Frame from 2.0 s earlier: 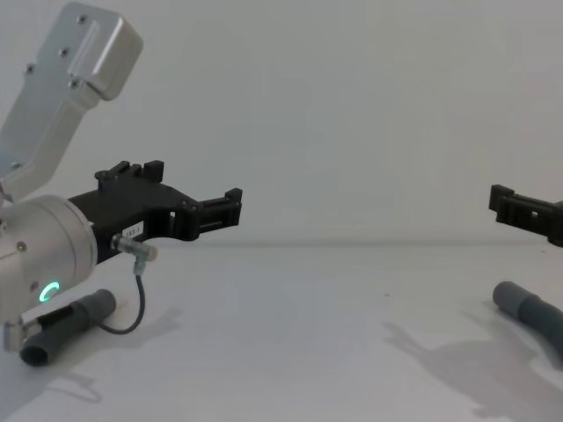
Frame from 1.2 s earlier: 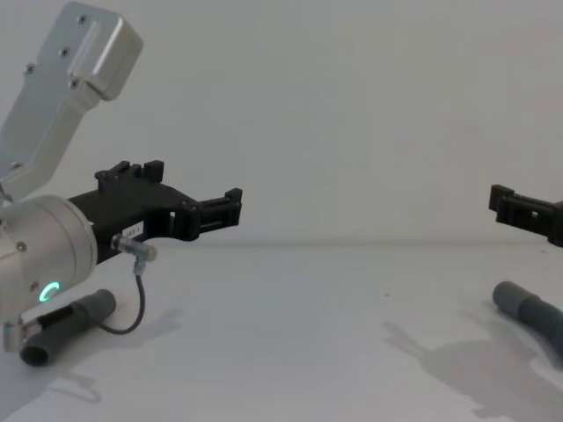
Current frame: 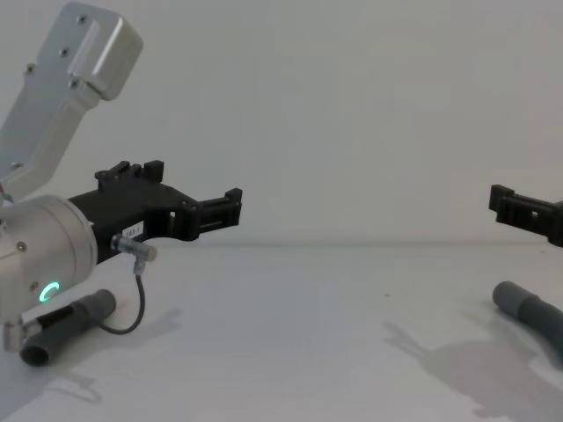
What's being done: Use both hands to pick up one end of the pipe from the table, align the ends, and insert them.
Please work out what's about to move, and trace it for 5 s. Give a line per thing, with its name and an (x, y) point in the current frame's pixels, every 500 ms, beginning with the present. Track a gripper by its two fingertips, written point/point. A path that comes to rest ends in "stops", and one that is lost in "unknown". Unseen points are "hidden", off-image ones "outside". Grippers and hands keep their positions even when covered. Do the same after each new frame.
robot's left gripper: (161, 167)/(235, 197) (161, 167)/(235, 197) (161, 167)/(235, 197) (161, 167)/(235, 197) (161, 167)/(235, 197) (155, 162)/(228, 194) (105, 162)/(179, 191) (45, 198)/(122, 219) (8, 241)/(85, 262) (8, 262)/(81, 284) (22, 272)/(91, 295)

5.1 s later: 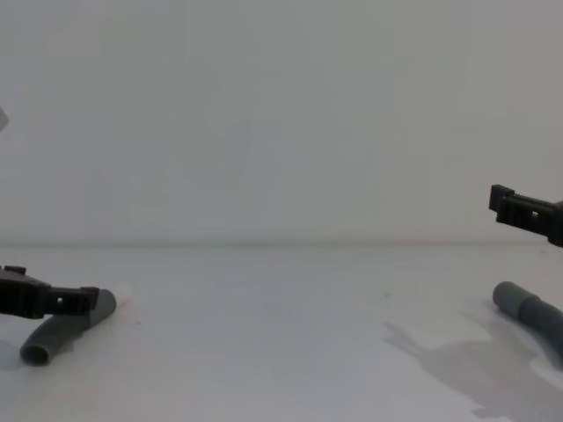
robot's left gripper: (23, 274)/(91, 297) (20, 283)/(89, 306) (33, 294)/(101, 315) (39, 307)/(106, 328) (38, 309)/(105, 330) (40, 310)/(104, 330) (43, 311)/(101, 330) (46, 312)/(98, 329) (49, 314)/(95, 329) (52, 315)/(91, 328) (55, 316)/(87, 326)

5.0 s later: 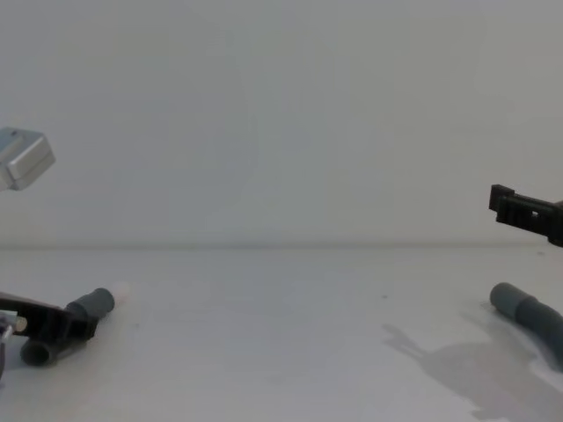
robot's right gripper: (493, 193)/outside (493, 195)/outside (495, 242)/outside (502, 255)/outside (505, 273)/outside (505, 298)/outside (502, 312)/outside (505, 317)/outside (504, 318)/outside (510, 318)/outside (527, 314)/(550, 310)

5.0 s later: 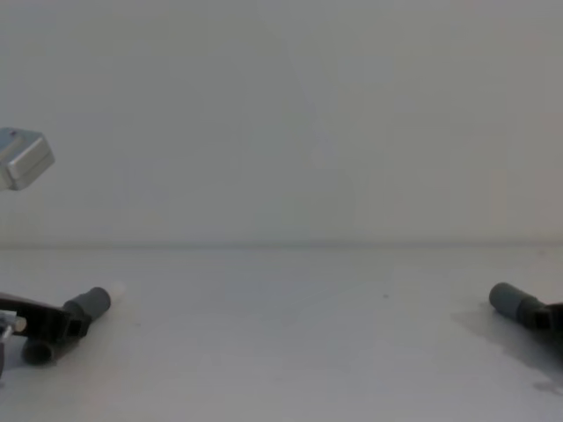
gray pipe with white connector: (70, 321) (70, 321) (70, 321) (77, 302) (102, 264) (128, 232) (151, 210) (164, 204) (170, 206) (176, 207) (185, 206)
gray corrugated pipe: (535, 317) (535, 316) (535, 316) (535, 315) (533, 287) (523, 211) (509, 168) (497, 169) (486, 186) (475, 198) (461, 193)
robot's left gripper: (60, 318)/(81, 324) (60, 318)/(81, 324) (60, 318)/(81, 324) (69, 298)/(89, 305) (97, 260)/(115, 269) (128, 224)/(143, 236) (149, 200)/(162, 215) (170, 199)/(181, 216) (165, 202)/(173, 223) (170, 198)/(175, 221) (178, 197)/(183, 221)
robot's right gripper: (527, 314)/(550, 310) (531, 313)/(547, 310) (531, 313)/(547, 311) (531, 313)/(547, 310) (529, 286)/(544, 282) (517, 202)/(530, 196) (501, 156)/(512, 147) (483, 168)/(491, 158) (462, 188)/(468, 177) (457, 200)/(461, 187) (442, 189)/(444, 177)

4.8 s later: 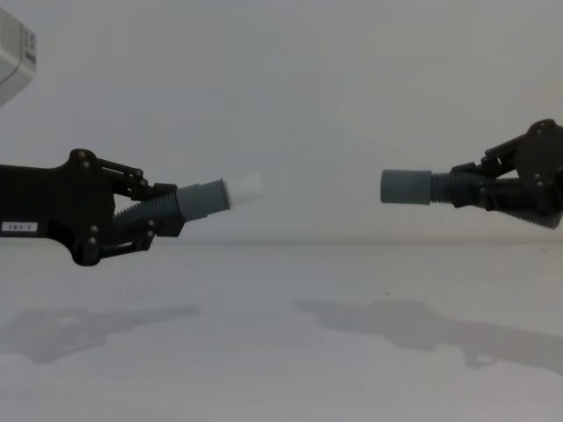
gray pipe with white connector: (182, 205) (190, 209) (196, 211) (201, 217) (207, 220) (208, 224) stops
gray corrugated pipe: (469, 193) (446, 194) (428, 201) (421, 206) (414, 210) (403, 211) (394, 213) (387, 215) (383, 216) stops
robot's left gripper: (175, 196)/(180, 220) (185, 199)/(188, 224) (192, 200)/(195, 226) (198, 206)/(199, 233) (205, 209)/(206, 236) (204, 212)/(206, 240) stops
robot's right gripper: (449, 192)/(452, 179) (427, 193)/(428, 180) (408, 201)/(409, 188) (401, 206)/(402, 194) (394, 209)/(395, 197) (383, 212)/(383, 199) (373, 208)/(374, 195) (367, 216)/(367, 203) (360, 217)/(360, 205) stops

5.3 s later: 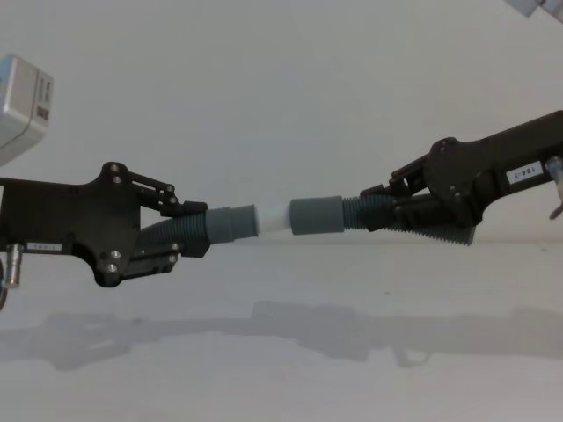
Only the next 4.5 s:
gray corrugated pipe: (382, 215) (382, 215) (382, 214) (384, 215) (386, 213) (382, 212) (380, 215) (374, 214) (368, 212) (362, 211)
robot's right gripper: (361, 216)/(362, 204) (362, 215)/(363, 203) (362, 214)/(362, 202) (364, 216)/(364, 204) (367, 214)/(367, 202) (362, 212)/(362, 200) (360, 217)/(360, 205) (353, 206)/(353, 195) (348, 208)/(348, 196) (341, 210)/(341, 198)

